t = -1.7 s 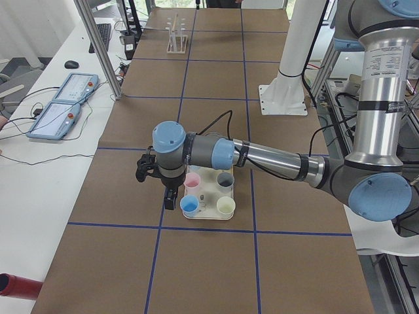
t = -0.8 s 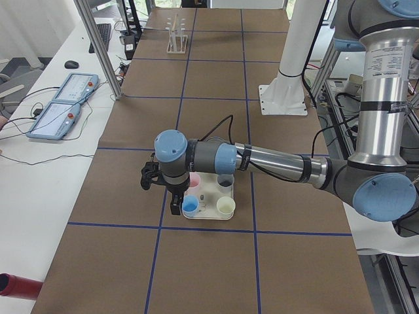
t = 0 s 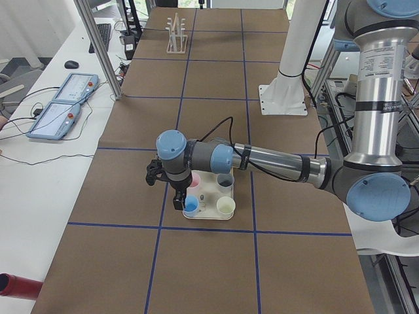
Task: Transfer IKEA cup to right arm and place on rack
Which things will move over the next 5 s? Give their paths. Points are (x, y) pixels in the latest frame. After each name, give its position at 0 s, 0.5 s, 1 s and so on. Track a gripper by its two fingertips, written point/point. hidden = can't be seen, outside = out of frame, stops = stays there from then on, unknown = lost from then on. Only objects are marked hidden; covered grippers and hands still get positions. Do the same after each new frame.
cream cup: (226, 207) (226, 207) (226, 207) (226, 207) (226, 208) (226, 209) (218, 198) (212, 191) hidden hidden hidden
robot's left gripper: (183, 206)/(188, 185) (197, 212)/(202, 192) (212, 222)/(216, 202) (217, 224)/(221, 205) (223, 225)/(225, 209) (226, 218)/(226, 216) (221, 213)/(221, 212) (203, 180)/(203, 179) (190, 131)/(190, 130) (192, 95)/(192, 95) (197, 72)/(196, 71)
robot's right gripper: (202, 10)/(204, 5) (203, 13)/(204, 8) (203, 18)/(203, 13) (203, 19)/(203, 14) (203, 19)/(203, 14) (203, 18)/(202, 14) (202, 19)/(202, 14) (199, 21)/(197, 17) (192, 24)/(192, 23) (191, 22)/(193, 26) (197, 22)/(199, 31)

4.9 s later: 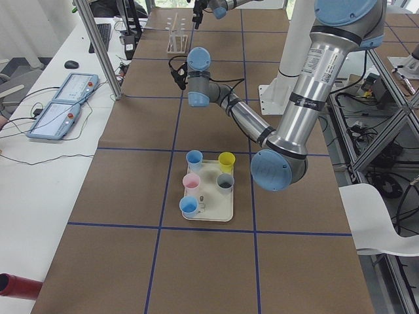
cream cup: hidden hidden (212, 38) (213, 36) (213, 33) (215, 32) (217, 31) (217, 30) (217, 30) (217, 30) (210, 27)
robot's left gripper: (194, 77)/(194, 77) (208, 56)/(207, 56) (219, 43)/(218, 42) (218, 41)/(218, 41) (221, 38)/(220, 37) (224, 36)/(223, 35) (225, 35)/(224, 35) (226, 35)/(225, 35) (227, 35)/(226, 35) (232, 38)/(220, 32) (221, 48)/(207, 38)
robot's right gripper: (194, 23)/(197, 29) (203, 22)/(205, 33) (211, 20)/(212, 34) (219, 19)/(220, 35) (218, 18)/(219, 36) (217, 18)/(219, 36) (218, 19)/(219, 36) (218, 20)/(219, 36) (219, 21)/(220, 34) (219, 20)/(219, 33) (208, 19)/(208, 31)

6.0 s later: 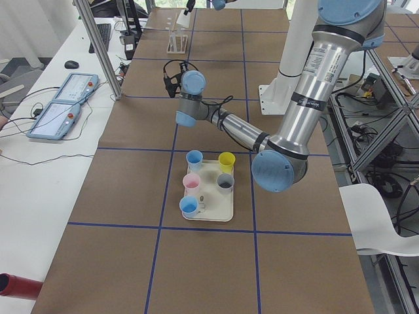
cream cup: (183, 20) (184, 14) (187, 17) (187, 20) (186, 23) (186, 26) (185, 29) (184, 31) stops
robot's left gripper: (189, 88)/(183, 70) (173, 107)/(170, 88) (165, 126)/(164, 106) (164, 132)/(164, 112) (165, 132)/(166, 112) (166, 133)/(167, 113) (167, 133)/(167, 113) (167, 133)/(167, 113) (165, 137)/(167, 117) (168, 173)/(172, 154) (180, 206)/(185, 186)
robot's right gripper: (185, 15)/(186, 18) (184, 12)/(186, 11) (188, 14)/(189, 11) (188, 19)/(188, 16) (186, 21)/(187, 18) (185, 24)/(186, 20) (185, 27)/(185, 24) (185, 30)/(185, 27) (185, 30)/(185, 25) stops

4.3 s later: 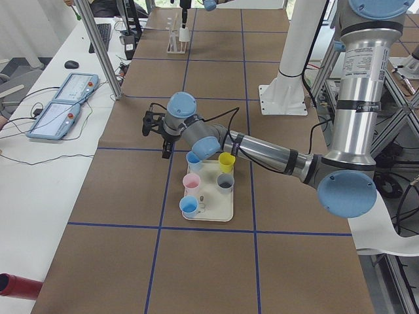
blue cup: (189, 207) (189, 207) (189, 207) (189, 207) (189, 207) (188, 206) (188, 205) (187, 202) (185, 159) (188, 129) (193, 102)
robot's left gripper: (165, 155)/(168, 136) (176, 199)/(181, 179) (183, 215)/(187, 195) (180, 226)/(183, 206) (181, 224)/(185, 205) (188, 221)/(191, 206) (192, 211)/(192, 209) (186, 210)/(186, 210) (182, 168)/(182, 167) (190, 128)/(190, 128) (196, 108)/(196, 108)
robot's right gripper: (184, 29)/(184, 24) (184, 27)/(184, 23) (188, 28)/(188, 24) (189, 30)/(189, 26) (190, 31)/(190, 27) (190, 32)/(190, 28) (190, 32)/(190, 28) (190, 33)/(190, 29) (189, 33)/(189, 29) (188, 34)/(188, 30) (188, 36)/(189, 33)

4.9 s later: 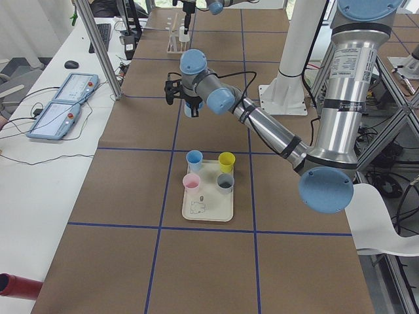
blue cup: (191, 108) (198, 87) (206, 66) (213, 44) (218, 36) (224, 29) (225, 26) (225, 26) (225, 27) (223, 27) (213, 25)
robot's left gripper: (194, 113)/(194, 112) (205, 88)/(205, 88) (212, 60)/(212, 60) (217, 50)/(217, 50) (227, 37)/(227, 37) (231, 33)/(231, 33) (231, 31)/(230, 31) (230, 32)/(230, 32) (230, 33)/(230, 33) (232, 38)/(223, 30) (217, 59)/(208, 45)
robot's right gripper: (186, 35)/(187, 32) (193, 38)/(193, 37) (199, 30)/(201, 36) (210, 19)/(209, 32) (221, 17)/(219, 33) (224, 12)/(223, 30) (225, 13)/(225, 31) (225, 14)/(225, 31) (225, 17)/(225, 30) (225, 16)/(225, 30) (215, 15)/(215, 27)

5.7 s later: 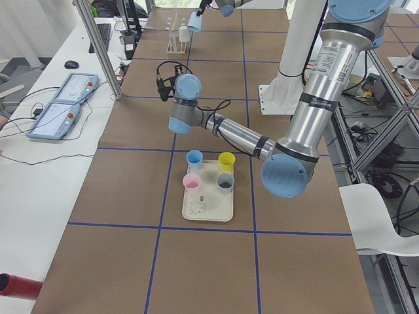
blue cup: (194, 22) (192, 19) (189, 15) (187, 12) (185, 15) (184, 18) (184, 20) (183, 22) (183, 24) (183, 26) (184, 28)
robot's left gripper: (182, 93)/(177, 73) (168, 112)/(166, 91) (163, 129)/(163, 109) (162, 133)/(163, 112) (163, 133)/(163, 113) (163, 133)/(164, 112) (163, 134)/(164, 113) (164, 136)/(165, 115) (167, 141)/(167, 121) (170, 161)/(172, 141) (173, 188)/(176, 169)
robot's right gripper: (198, 16)/(196, 21) (191, 7)/(189, 7) (189, 8)/(188, 5) (188, 10)/(188, 7) (186, 14)/(186, 10) (186, 17)/(186, 13) (185, 19)/(185, 15) (183, 20)/(184, 16) (184, 23)/(184, 19) stops

